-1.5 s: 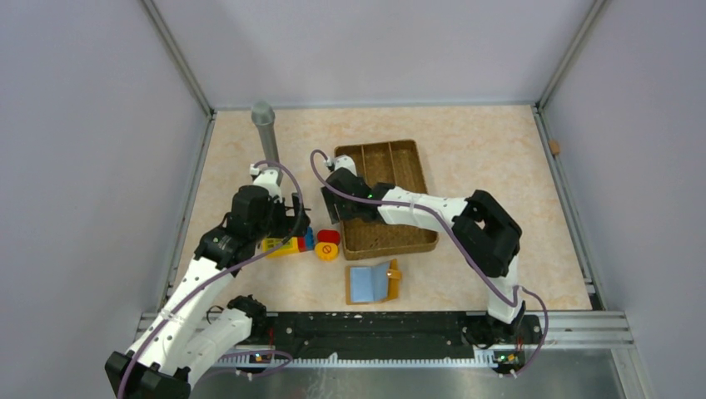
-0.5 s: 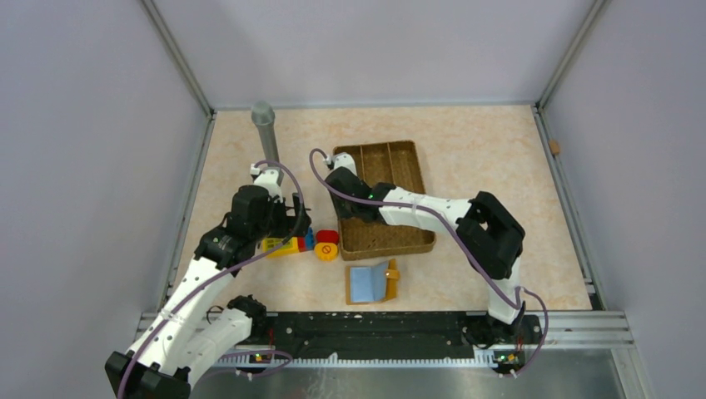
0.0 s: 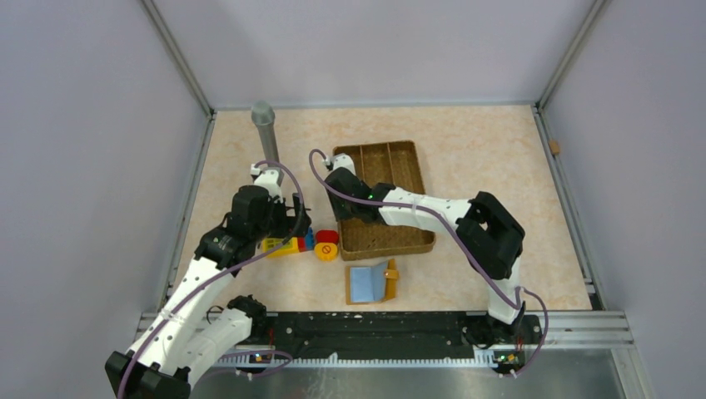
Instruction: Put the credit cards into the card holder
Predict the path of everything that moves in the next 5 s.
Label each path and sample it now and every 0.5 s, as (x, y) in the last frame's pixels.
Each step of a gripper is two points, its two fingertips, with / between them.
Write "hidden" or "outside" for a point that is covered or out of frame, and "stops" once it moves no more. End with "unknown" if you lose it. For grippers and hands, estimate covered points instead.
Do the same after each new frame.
black credit card: hidden hidden hidden (363, 226) (358, 265) (353, 268) (353, 258) (357, 263) (371, 274) (382, 283) (386, 287)
robot's left gripper: (278, 219)/(309, 220) (278, 219)/(309, 220) (291, 220)/(318, 225) (327, 231)/(343, 246) (355, 267)/(356, 270) (355, 269)/(355, 269) (354, 258)/(354, 258) (342, 253)/(351, 257) (334, 271)/(346, 270) (335, 283)/(349, 282) (346, 281)/(358, 281)
robot's right gripper: (336, 211)/(345, 207) (338, 208)/(342, 207) (354, 195)/(354, 195) (369, 217)/(369, 217) (362, 258)/(362, 258) (363, 259)/(372, 244) (357, 252)/(359, 249) (357, 249)/(357, 249) (369, 269)/(369, 269) (385, 277)/(385, 277) (388, 281)/(388, 281)

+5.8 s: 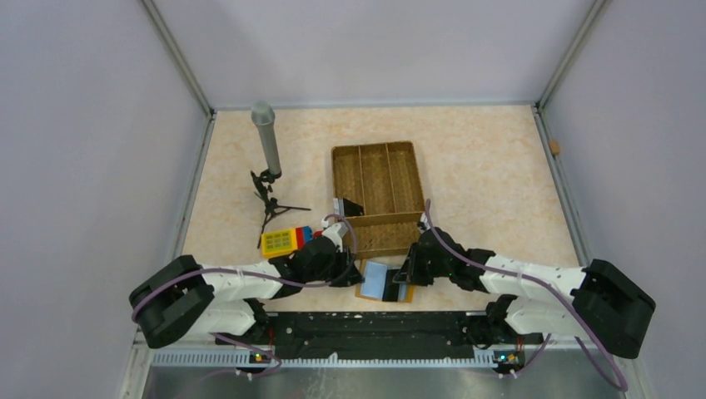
robot's right gripper: (394, 278)/(394, 278) (401, 273)/(401, 273) (402, 274)/(402, 274) (400, 276)/(400, 276) (403, 279)/(403, 279) (395, 277)/(395, 277) (391, 274)/(394, 275) (399, 275)/(409, 276) (395, 279)/(399, 279) (391, 280)/(394, 280) (386, 278)/(389, 279)

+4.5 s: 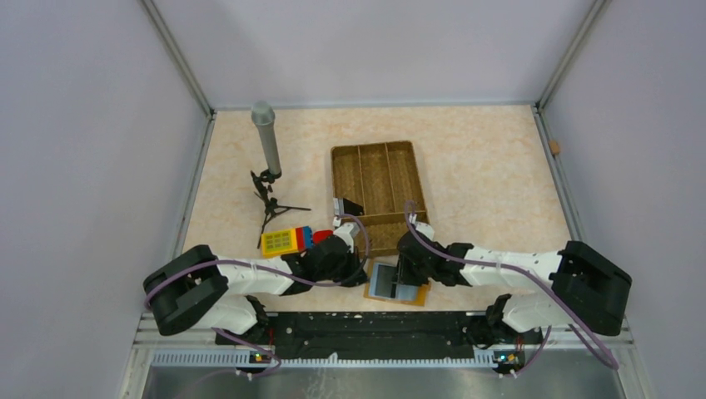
robot's left gripper: (369, 280)/(369, 280) (366, 280)/(366, 280) (364, 282)/(364, 282) (342, 278)/(362, 281) (303, 233)/(332, 234) (272, 215)/(304, 216) stops
robot's right gripper: (391, 280)/(395, 280) (387, 279)/(391, 279) (380, 276)/(385, 277) (376, 255)/(397, 256) (362, 222)/(385, 212) (331, 208)/(354, 202) (328, 213)/(350, 208) (324, 212)/(341, 207) stops

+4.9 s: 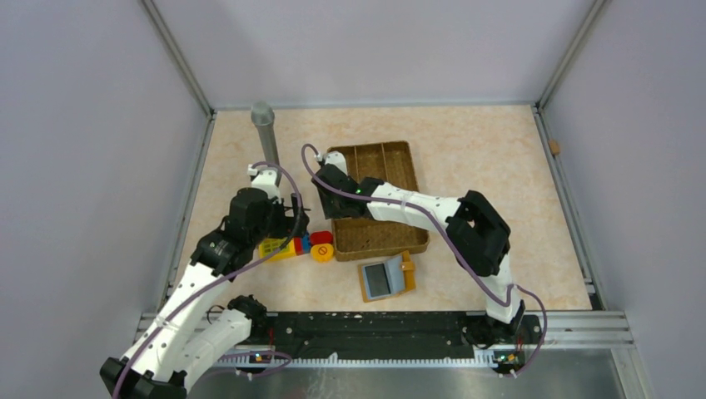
robot's right gripper: (327, 210)/(337, 207) (330, 205)/(334, 203) (341, 202)/(342, 201) (329, 210)/(349, 206) (319, 210)/(342, 204) (321, 209)/(340, 203) (322, 210)/(338, 204) (323, 209)/(336, 204) (326, 206)/(334, 203) (331, 198)/(332, 197) (350, 191)/(350, 191)

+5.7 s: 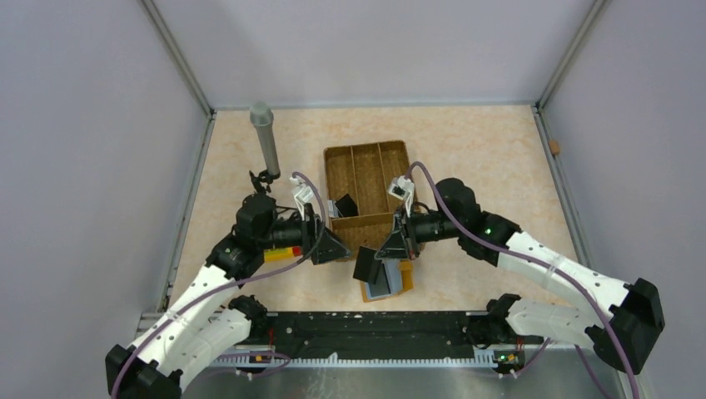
black credit card: (367, 265) (363, 268) (362, 269) (366, 272) (374, 277) (380, 281) (385, 282) (390, 283) stops
robot's left gripper: (343, 242)/(351, 252) (363, 272)/(363, 272) (360, 271)/(360, 271) (367, 272)/(367, 272) (373, 280)/(373, 280) (384, 283)/(384, 283) (391, 285)/(391, 285) stops
robot's right gripper: (374, 254)/(374, 254) (369, 259)/(369, 258) (393, 263)/(403, 259) (396, 276)/(404, 275) (408, 282)/(410, 282) (416, 289)/(416, 289) (416, 289)/(416, 289) (416, 289)/(416, 289) (416, 288)/(426, 288) (426, 288)/(432, 289) (429, 291)/(430, 291)

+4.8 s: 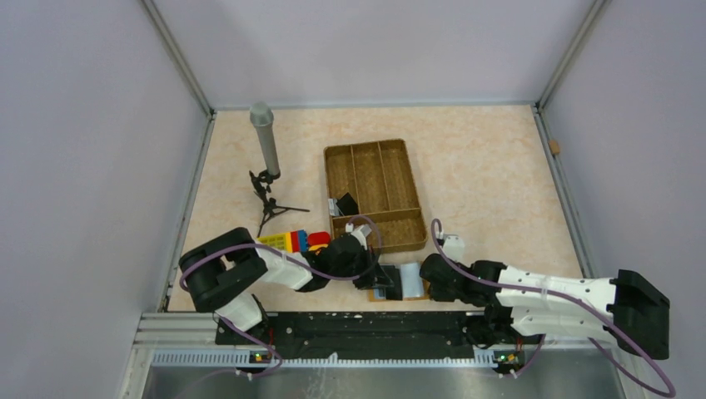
robot's right gripper: (429, 291)/(430, 291) (429, 291)/(430, 291) (421, 289)/(428, 290) (420, 286)/(428, 287) (422, 284)/(429, 285) (417, 283)/(424, 284) (423, 287)/(423, 287) stops

